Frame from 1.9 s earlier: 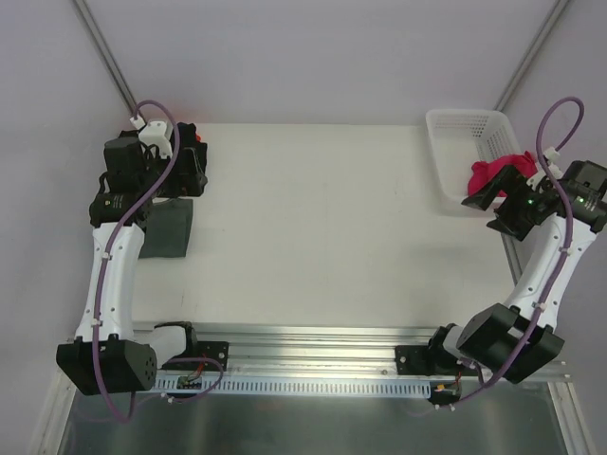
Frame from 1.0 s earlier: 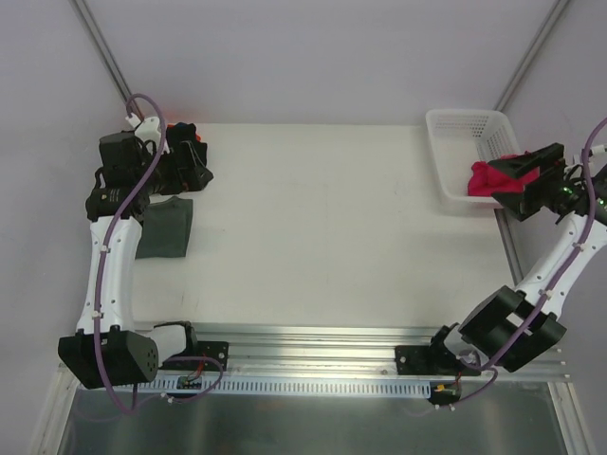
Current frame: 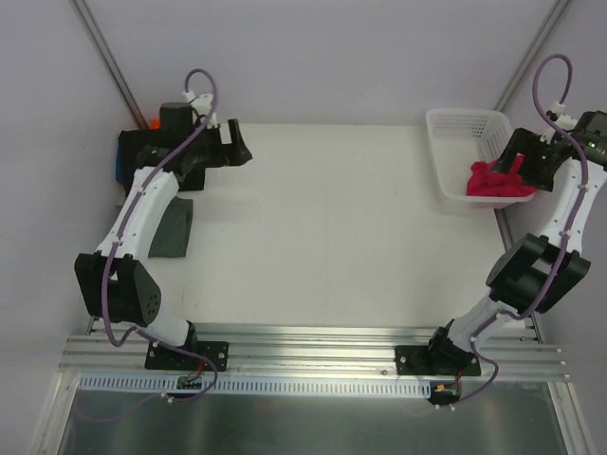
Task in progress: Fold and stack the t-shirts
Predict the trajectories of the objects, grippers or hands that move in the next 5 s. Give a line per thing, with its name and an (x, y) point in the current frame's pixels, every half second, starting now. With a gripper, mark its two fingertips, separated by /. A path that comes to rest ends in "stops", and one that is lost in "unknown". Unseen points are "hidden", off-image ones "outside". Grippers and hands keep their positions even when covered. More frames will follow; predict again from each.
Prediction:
red t-shirt: (502, 177) (502, 177) (502, 177) (496, 173) (456, 170) (373, 180) (306, 198) (321, 242) (330, 249) stops
robot's left gripper: (221, 155)/(251, 154) (260, 119)/(290, 131) (268, 124)/(297, 137) (275, 126)/(297, 136) (244, 116)/(275, 125) (184, 99)/(221, 100) (187, 106)/(223, 105) (200, 121)/(233, 118) (209, 125)/(242, 125) (215, 131)/(249, 134) (211, 127)/(246, 130)
robot's right gripper: (491, 171)/(522, 182) (471, 160)/(502, 161) (479, 170)/(511, 165) (490, 175)/(490, 175) (435, 88)/(435, 88) (358, 86)/(358, 86) (339, 125)/(339, 125) (388, 229)/(389, 228) (358, 225)/(379, 209) (354, 198)/(372, 196) (356, 230)/(373, 233)

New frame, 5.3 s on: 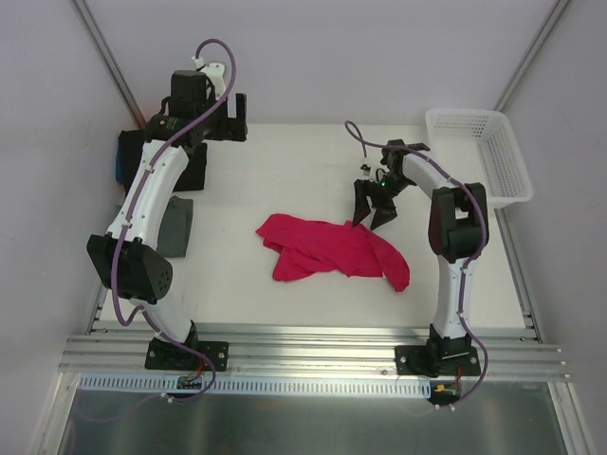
red t-shirt: (330, 249) (330, 249) (330, 249) (331, 249) (333, 231) (347, 217) (372, 198) (383, 187) (381, 192) stops
robot's left gripper: (211, 126)/(246, 130) (209, 126)/(245, 130) (209, 126)/(244, 129) (209, 131)/(244, 135) (225, 148)/(257, 151) (253, 164)/(281, 165) (274, 156)/(303, 161) (270, 156)/(300, 162) (283, 225)/(308, 232) (304, 210)/(325, 221) (324, 224)/(338, 235)
robot's right gripper: (354, 226)/(370, 229) (352, 228)/(366, 230) (356, 223)/(360, 224) (360, 222)/(360, 222) (378, 179)/(378, 179) (391, 154)/(391, 154) (429, 83)/(429, 83) (389, 74)/(389, 74) (404, 89)/(404, 89) (399, 96)/(399, 96) (410, 92)/(410, 92)

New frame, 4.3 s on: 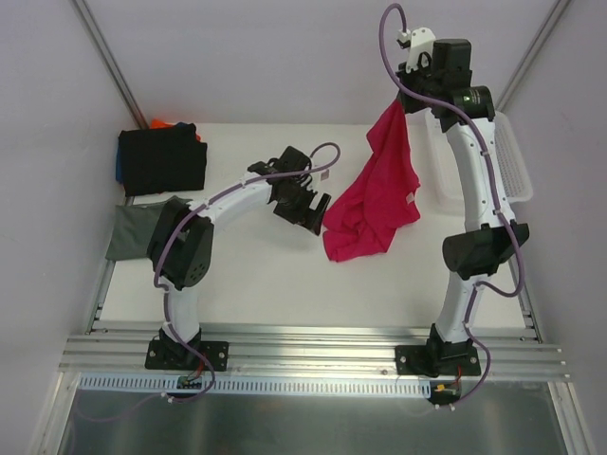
robot's left gripper: (295, 222)/(318, 232) (316, 219)/(331, 229) (329, 224)/(342, 236) (334, 217)/(346, 228) (325, 220)/(336, 230) (322, 219)/(329, 225) (322, 220)/(331, 227) (318, 223)/(319, 224) (305, 203)/(306, 204) (303, 165)/(321, 180) (310, 214)/(327, 225)
robot's right gripper: (399, 97)/(399, 97) (403, 94)/(403, 94) (410, 91)/(410, 91) (407, 94)/(407, 94) (409, 94)/(409, 94) stops

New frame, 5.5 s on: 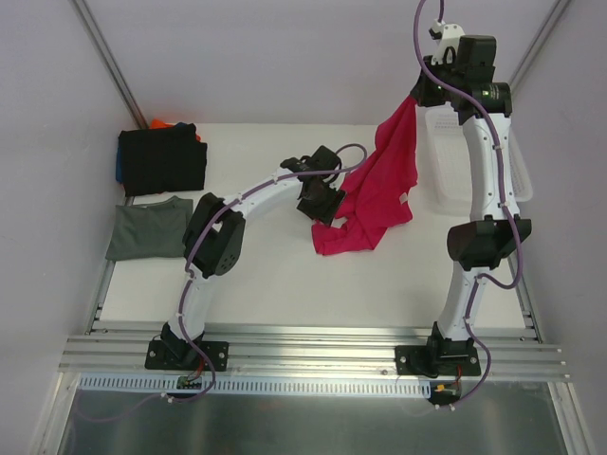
red t-shirt: (373, 188) (372, 194) (372, 194) (371, 194) (367, 186) (355, 158) (345, 149) (331, 181) (339, 201) (342, 178) (347, 168)
robot's left gripper: (314, 218)/(328, 226) (308, 220)/(321, 226) (312, 216)/(323, 220) (315, 216)/(316, 216) (267, 178)/(268, 178) (248, 126)/(249, 127) (197, 59)/(198, 60) (160, 113)/(162, 114) (182, 98)/(183, 99) (187, 94)/(188, 95) (147, 96)/(148, 97)
robot's right gripper: (413, 94)/(413, 94) (409, 102)/(409, 102) (409, 102)/(409, 102) (409, 103)/(409, 103) (422, 101)/(422, 101) (463, 65)/(463, 65) (501, 94)/(501, 94) (528, 134)/(528, 134) (527, 98)/(527, 98) (496, 107)/(496, 107) (530, 137)/(530, 137)

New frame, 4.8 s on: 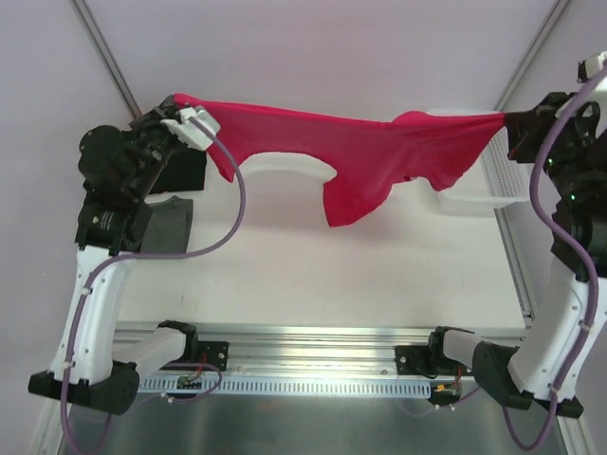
red t-shirt: (353, 149) (340, 191) (333, 205) (328, 206) (324, 207) (324, 213) (323, 214) (324, 204) (325, 197) (333, 207) (346, 198)
robot's left gripper: (170, 96)/(171, 97) (142, 85)/(144, 86) (195, 115)/(196, 116) (221, 144)/(222, 145) (221, 149)/(222, 150) (223, 165)/(223, 166) (223, 173)/(224, 173) (221, 152)/(222, 152) (206, 129)/(207, 130) (201, 143)/(202, 144) (210, 117)/(211, 118)
robot's right gripper: (510, 114)/(510, 114) (555, 139)/(555, 139) (524, 95)/(524, 95) (442, 139)/(442, 139) (421, 154)/(421, 154) (412, 169)/(412, 169) (402, 182)/(402, 182) (405, 168)/(405, 168) (459, 129)/(459, 129) (485, 165)/(485, 165) (511, 122)/(511, 122)

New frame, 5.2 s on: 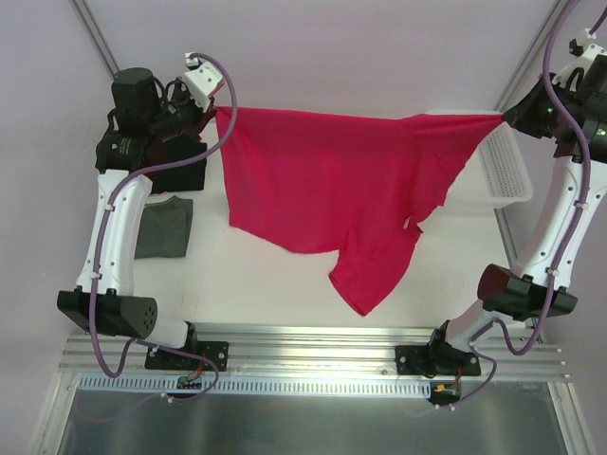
red t-shirt: (351, 188) (352, 193) (350, 198) (365, 169) (359, 163) (312, 201) (233, 229) (239, 232) (295, 233) (350, 232) (386, 230)
robot's left gripper: (215, 107)/(216, 108) (204, 131)/(206, 132) (198, 117)/(199, 118) (225, 103)/(226, 103) (188, 98)/(189, 99) (172, 95)/(174, 96) (165, 103)/(166, 103) (177, 131)/(179, 131) (326, 136)/(327, 136) (371, 108)/(372, 109) (297, 132)/(298, 133)
robot's right gripper: (508, 115)/(508, 115) (518, 134)/(518, 134) (540, 121)/(540, 121) (551, 105)/(551, 105) (559, 115)/(559, 115) (560, 133)/(560, 133) (518, 133)/(518, 133) (459, 160)/(491, 164) (440, 195)/(466, 205) (448, 201)/(474, 215) (446, 203)/(470, 218)

